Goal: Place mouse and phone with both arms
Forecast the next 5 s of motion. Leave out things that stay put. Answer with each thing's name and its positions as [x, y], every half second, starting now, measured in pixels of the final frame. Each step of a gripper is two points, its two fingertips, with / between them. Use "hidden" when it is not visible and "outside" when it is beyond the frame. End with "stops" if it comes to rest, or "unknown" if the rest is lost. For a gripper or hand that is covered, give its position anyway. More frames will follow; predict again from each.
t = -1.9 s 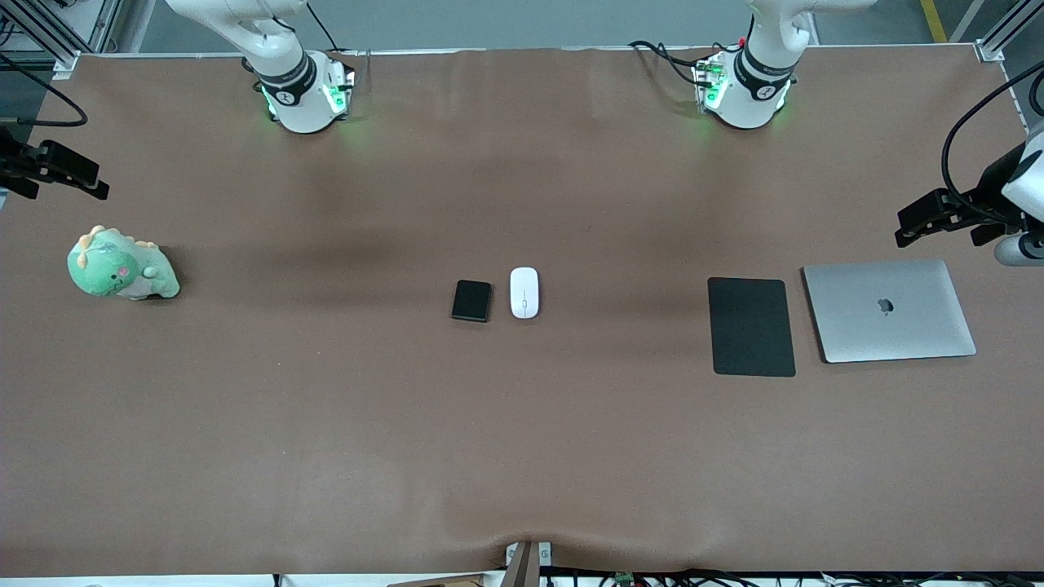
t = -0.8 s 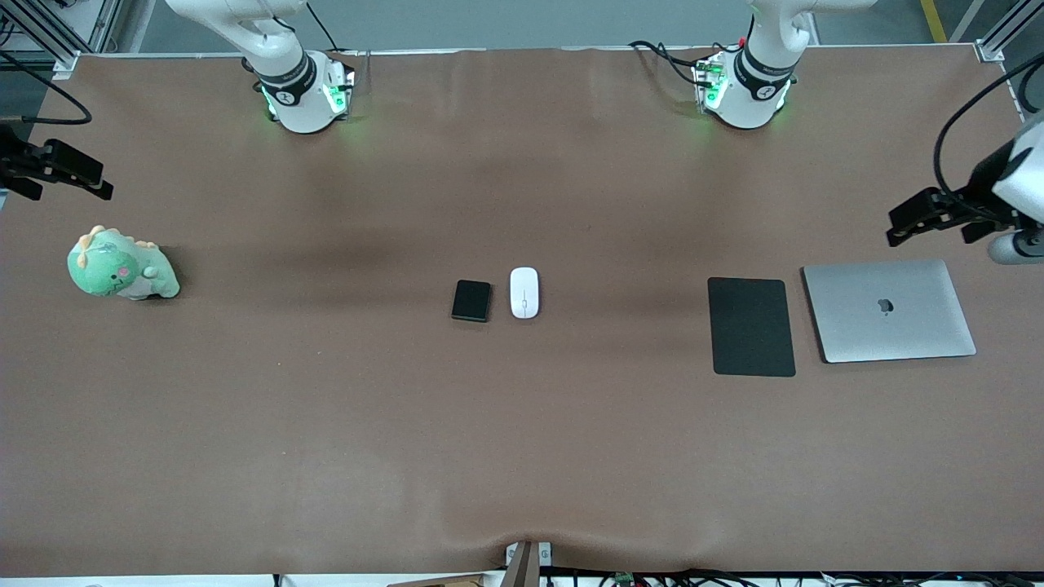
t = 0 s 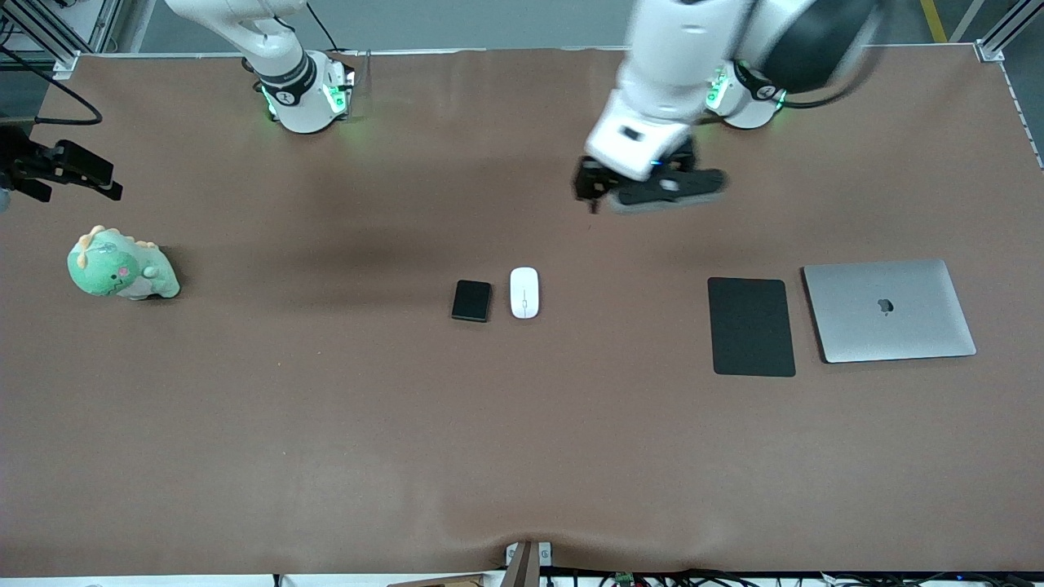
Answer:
white computer mouse: [524, 292] [524, 292] [524, 292] [524, 292] [525, 295] [530, 289] [576, 255] [698, 257] [821, 259] [864, 273] [792, 302]
robot's left gripper: [592, 206]/[652, 198] [496, 217]/[548, 211] [499, 269]/[543, 267] [504, 285]/[546, 285] [508, 288]/[546, 289] [511, 295]/[538, 294] [551, 241]/[587, 237] [718, 241]/[756, 235] [798, 260]/[836, 253] [846, 272]/[882, 266] [773, 303]/[803, 300]
robot's right gripper: [53, 196]/[118, 194] [54, 196]/[118, 195] [55, 198]/[119, 197] [88, 215]/[150, 211] [143, 231]/[203, 223] [199, 249]/[254, 239] [278, 257]/[332, 255] [358, 272]/[408, 276] [408, 288]/[454, 292] [435, 297]/[479, 302] [446, 301]/[488, 305]

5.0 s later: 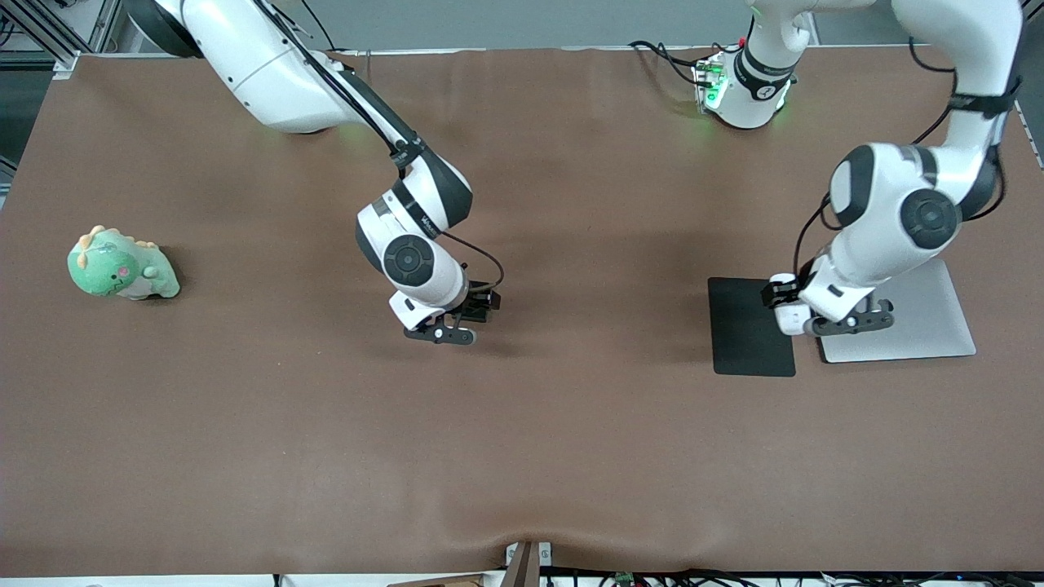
white computer mouse: [788, 303] [752, 329] stops
small black phone: [471, 300] [471, 300] [471, 300] [471, 301] [453, 305] [412, 311] [354, 307] [293, 298] [266, 294] [247, 290] [249, 287]
robot's left gripper: [770, 305]/[800, 301] [736, 329]/[763, 327] [747, 334]/[791, 331] [823, 263]/[881, 259] [891, 216]/[954, 214] [871, 212]/[935, 213] [878, 212]/[942, 213] [889, 212]/[956, 212] stops
robot's right gripper: [447, 301]/[489, 305] [449, 302]/[491, 306] [453, 304]/[493, 308] [455, 304]/[489, 307] [441, 305]/[475, 309] [392, 311]/[427, 320] [335, 309]/[371, 316] [273, 301]/[309, 304] [243, 302]/[278, 301] [229, 294]/[263, 293] [233, 291]/[266, 290]

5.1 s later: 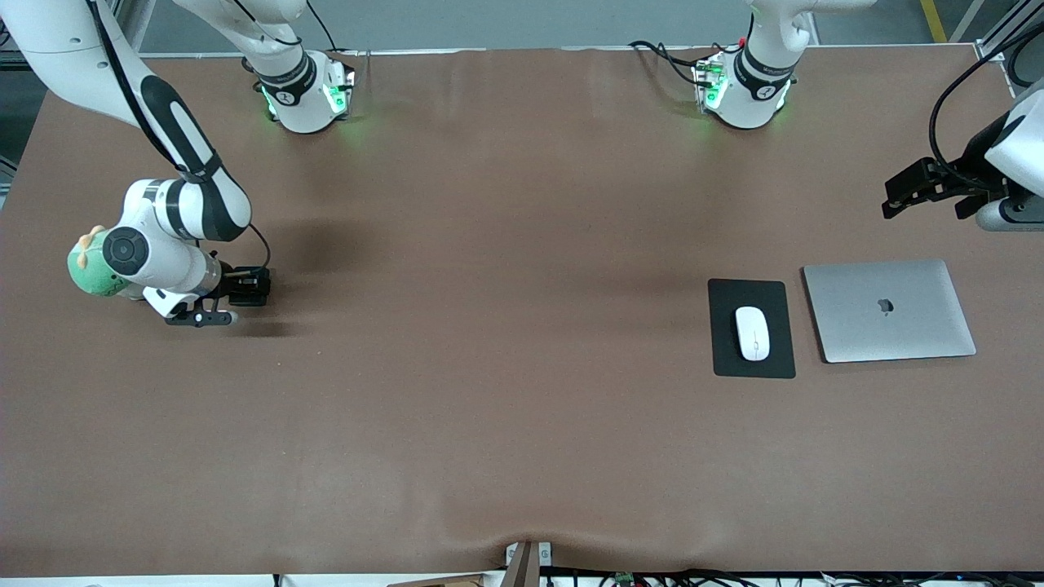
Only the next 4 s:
robot's right gripper: [232, 291]/[265, 291] [227, 289]/[267, 289] [210, 296]/[254, 294] [195, 305]/[245, 299] [147, 297]/[203, 291] [122, 265]/[181, 255] [70, 207]/[134, 200] [92, 183]/[155, 176] [82, 179]/[147, 177]

